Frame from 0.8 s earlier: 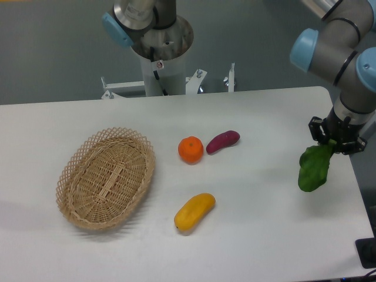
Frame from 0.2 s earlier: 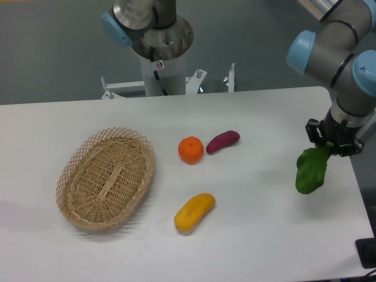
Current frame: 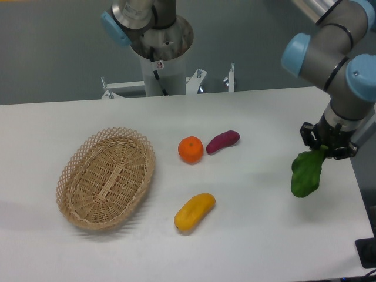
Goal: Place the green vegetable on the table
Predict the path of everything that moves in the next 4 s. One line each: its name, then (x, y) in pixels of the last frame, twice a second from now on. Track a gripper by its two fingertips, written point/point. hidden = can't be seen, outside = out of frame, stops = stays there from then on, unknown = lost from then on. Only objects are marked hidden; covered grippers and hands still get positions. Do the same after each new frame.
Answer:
green bok choy: (311, 170) (287, 183) (256, 207) (244, 211) (243, 214) (242, 217) stops
gripper: (321, 157)/(316, 155) (297, 171)/(292, 169) (266, 196)/(261, 194) (257, 200)/(246, 194) (272, 204)/(240, 192) (299, 195)/(266, 182) (327, 172)/(294, 157) (346, 160)/(313, 144) (347, 158)/(315, 141)

